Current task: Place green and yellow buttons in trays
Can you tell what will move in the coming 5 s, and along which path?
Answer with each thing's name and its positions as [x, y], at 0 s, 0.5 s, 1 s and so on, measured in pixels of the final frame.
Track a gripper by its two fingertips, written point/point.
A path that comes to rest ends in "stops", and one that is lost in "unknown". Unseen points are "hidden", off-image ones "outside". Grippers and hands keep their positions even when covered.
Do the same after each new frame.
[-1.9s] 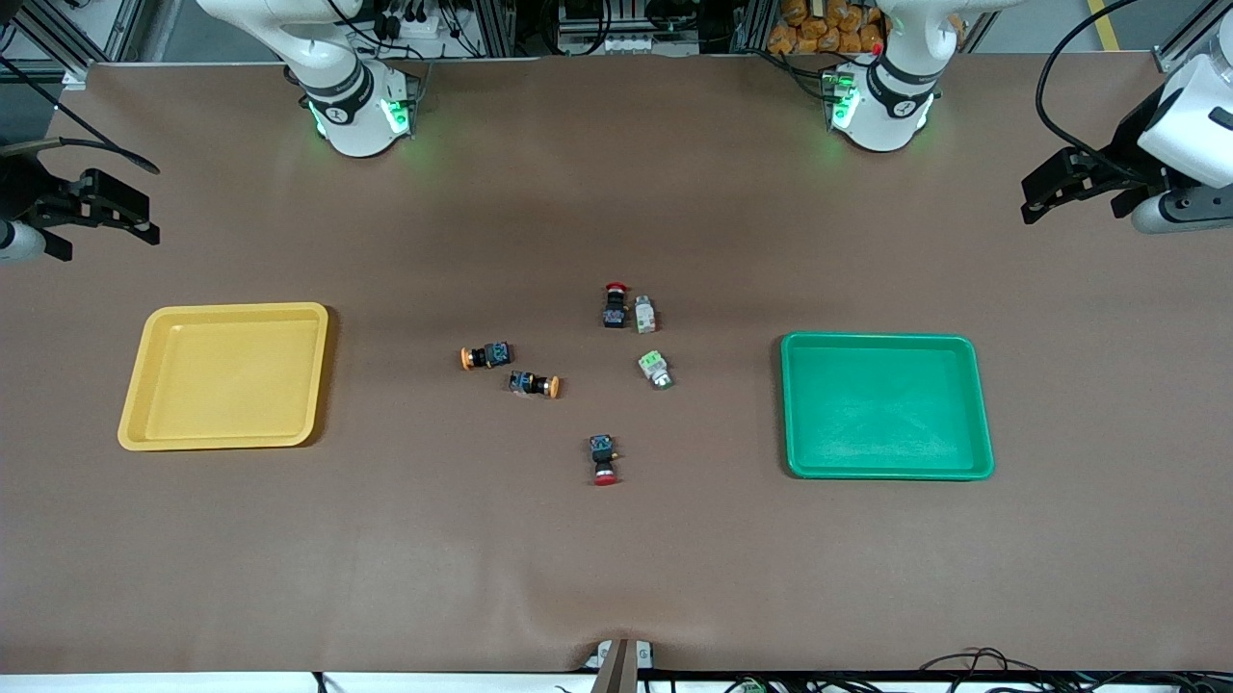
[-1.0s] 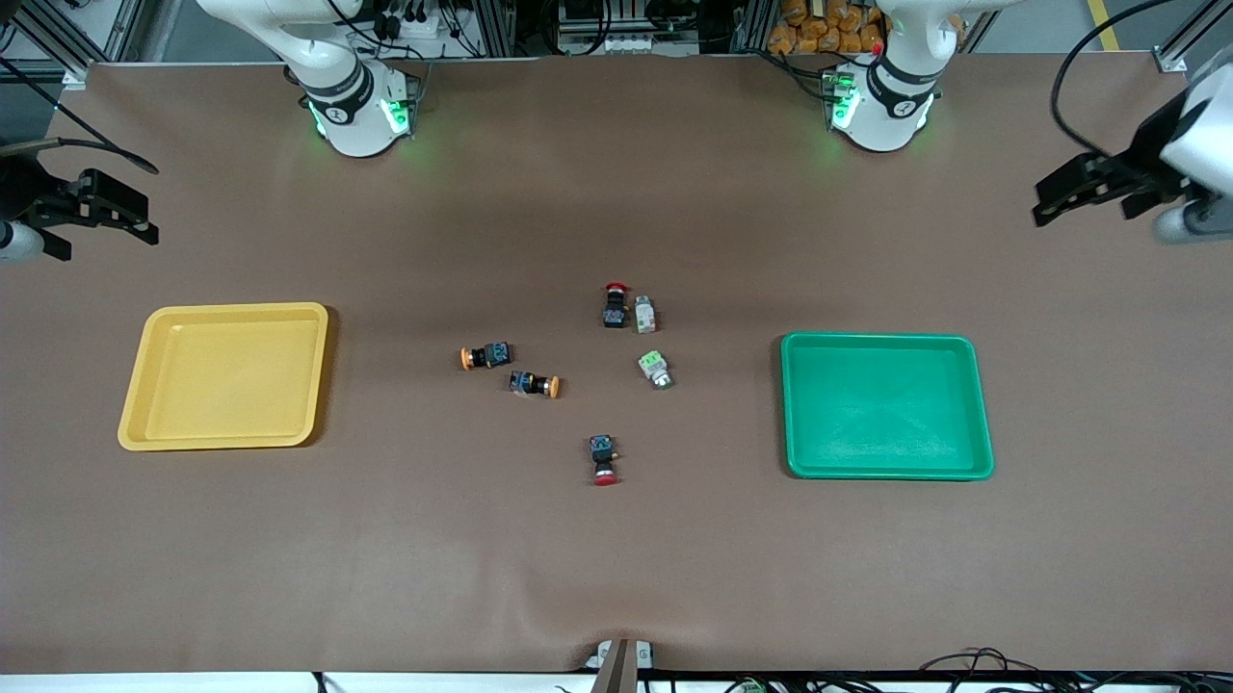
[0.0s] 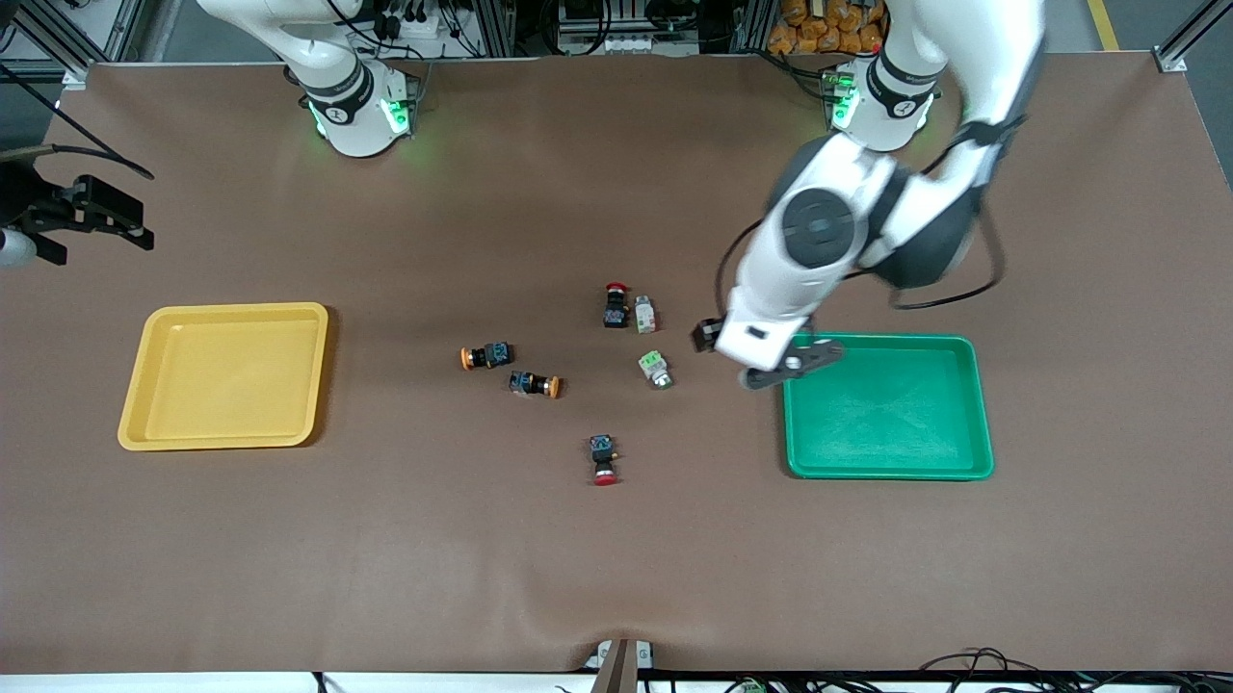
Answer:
green-capped white button: [655, 368] hidden hidden hidden hidden hidden hidden [929, 406] hidden [927, 404] [927, 404]
yellow-capped black button: [485, 356] [485, 356] [485, 356] [485, 356] [485, 356] [485, 356] [485, 356] [485, 356] [485, 356] [485, 356] [438, 356]
robot's left gripper: [714, 348]/[771, 328] [668, 377]/[712, 349] [633, 376]/[674, 350] [634, 377]/[669, 354] [661, 380]/[679, 368] [758, 389]/[778, 376] [841, 395]/[862, 384] [904, 400]/[927, 393] [885, 404]/[933, 388] [766, 377]/[813, 357] [676, 337]/[725, 326]
robot's right gripper: [69, 257]/[150, 243] [87, 286]/[164, 272] [119, 321]/[189, 310] [96, 334]/[165, 332] [138, 331]/[202, 341] [254, 354]/[309, 377] [363, 352]/[407, 389] [414, 337]/[446, 381] [462, 333]/[489, 374] [468, 336]/[493, 374] [480, 348]/[494, 367]

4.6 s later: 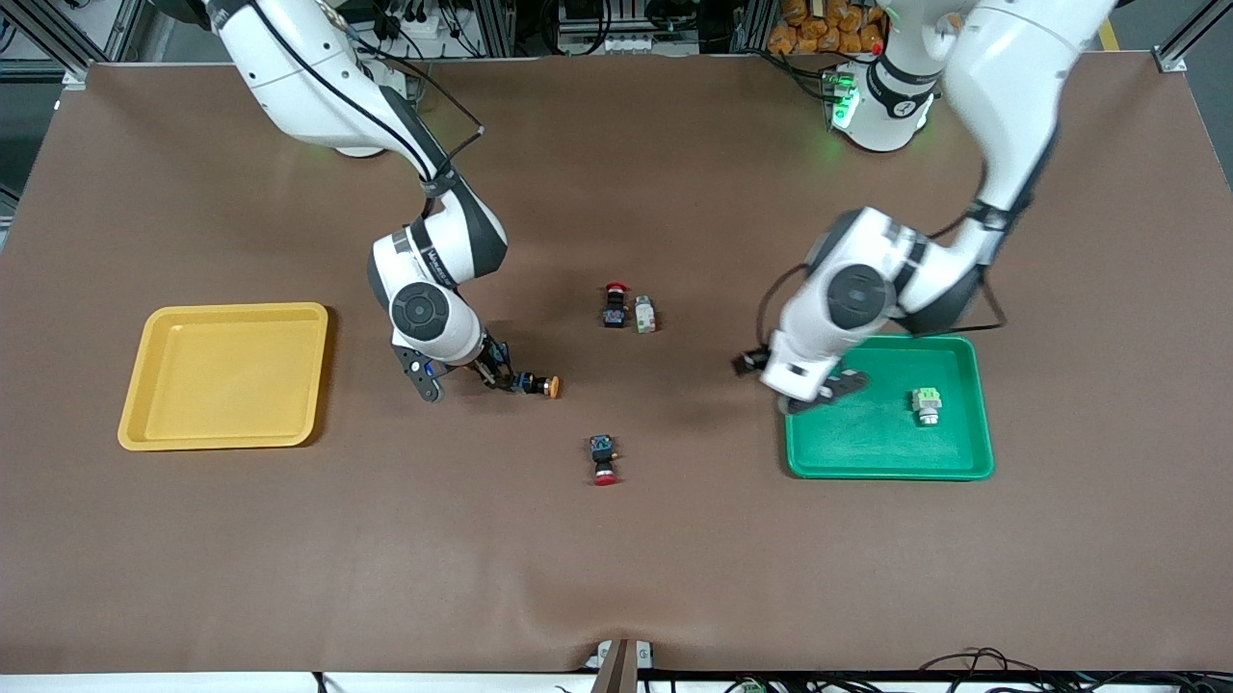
yellow-capped black button: [485, 356] [430, 355] [374, 355] [317, 355] [246, 362] [202, 367] [214, 373] [214, 373] [214, 373] hidden [214, 373]
robot's left gripper: [750, 371]/[798, 352] [667, 334]/[716, 323] [633, 321]/[681, 311] [623, 323]/[670, 313] [625, 326]/[671, 316] [631, 327]/[669, 318] [633, 325]/[669, 317] [641, 321]/[657, 318] [688, 332]/[706, 328] [813, 369]/[834, 367] [876, 401]/[895, 400]
robot's right gripper: [470, 336]/[494, 373] [480, 349]/[492, 365] [421, 345]/[436, 360] [297, 354]/[316, 364] [218, 364]/[237, 368] [202, 367]/[219, 368] [199, 371]/[225, 372] [192, 373]/[226, 376] [229, 361]/[265, 373] [309, 350]/[349, 375] [406, 340]/[442, 381]

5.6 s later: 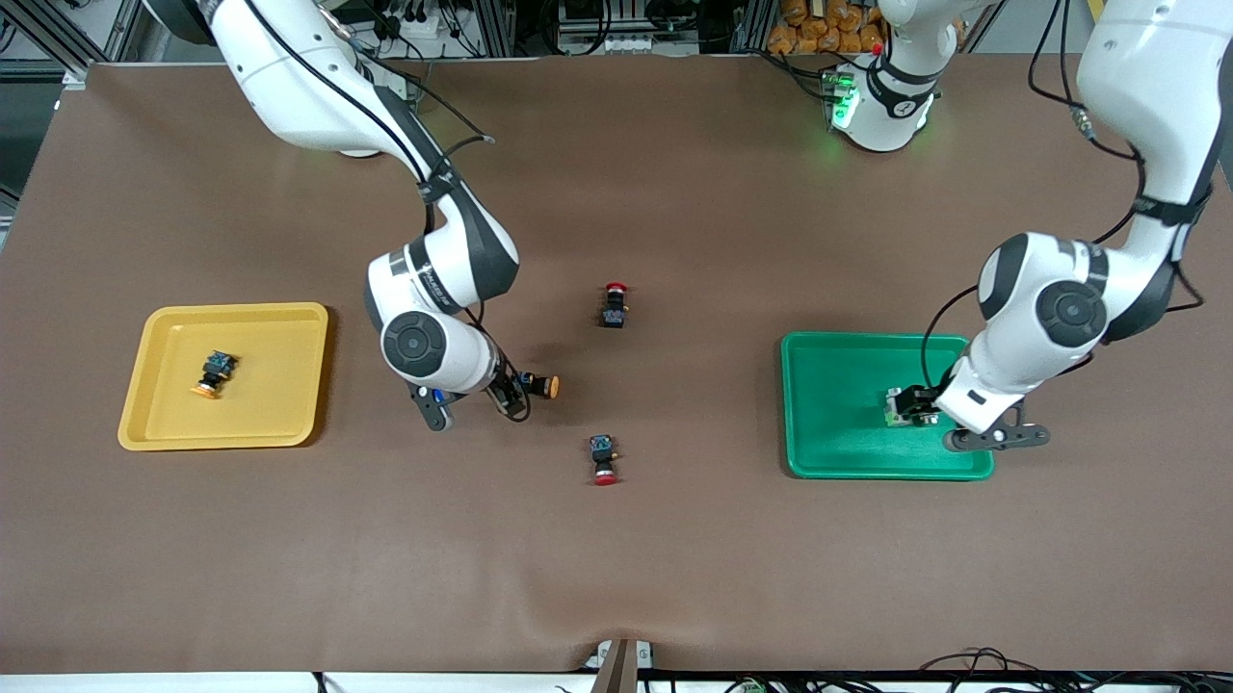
yellow-capped black button: [536, 385] [536, 385] [536, 385] [533, 383] [509, 378] [426, 376] [346, 377] [318, 378] [289, 379] [268, 379] [268, 379]
robot's left gripper: [908, 417]/[963, 413] [963, 395]/[1026, 385] [1013, 366]/[1081, 348] [1057, 351]/[1125, 329] [1079, 332]/[1156, 315] [1126, 273]/[1216, 261] [1111, 252]/[1198, 242] [1097, 252]/[1184, 244] [1087, 254]/[1173, 247] [1076, 254]/[1162, 248] [1072, 253]/[1158, 248]
robot's right gripper: [490, 350]/[515, 396] [509, 362]/[531, 407] [517, 364]/[538, 408] [519, 368]/[535, 401] [506, 372]/[516, 387] [415, 370]/[429, 383] [326, 375]/[342, 384] [256, 378]/[271, 382] [257, 381]/[275, 383] [235, 377]/[278, 380] [217, 423]/[269, 415]

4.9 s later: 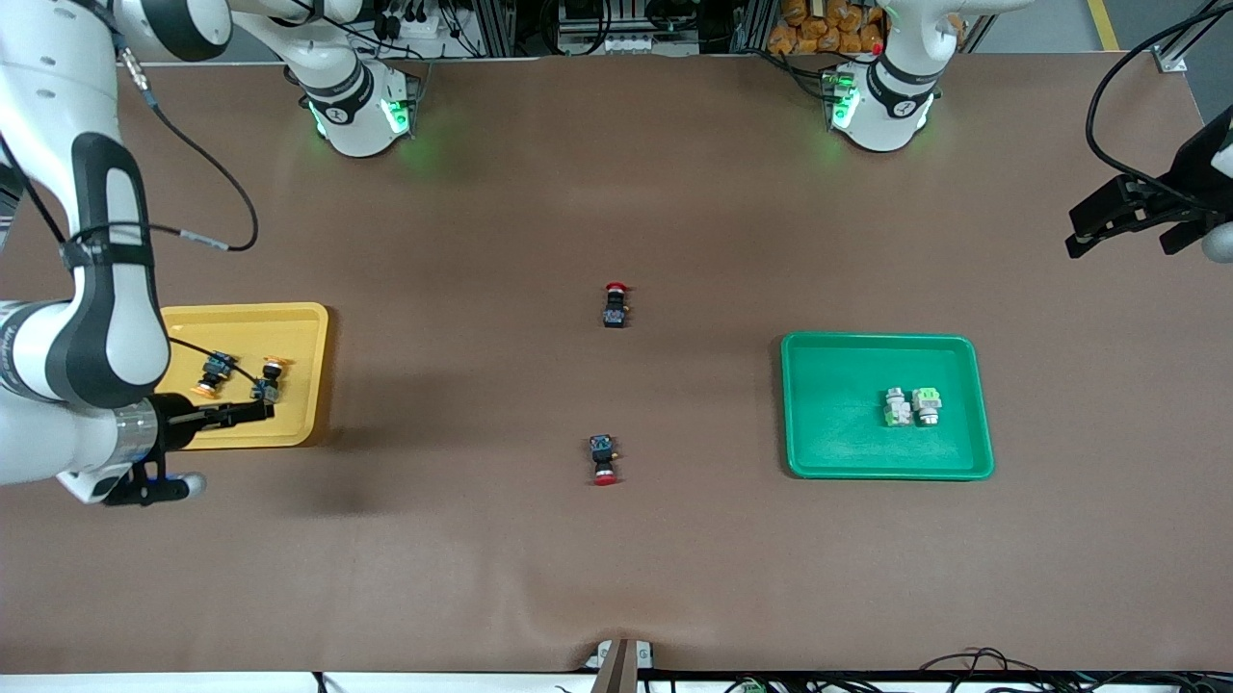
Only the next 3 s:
robot's left gripper: [1074, 254]/[1160, 248] [1063, 251]/[1149, 246] [1040, 239]/[1125, 235] [1031, 227]/[1116, 223] [1022, 226]/[1107, 224] [1034, 223]/[1121, 220] [1035, 222]/[1122, 220]
robot's right gripper: [218, 415]/[269, 408] [180, 464]/[245, 449] [74, 375]/[154, 357] [29, 266]/[116, 254] [73, 237]/[156, 226] stops

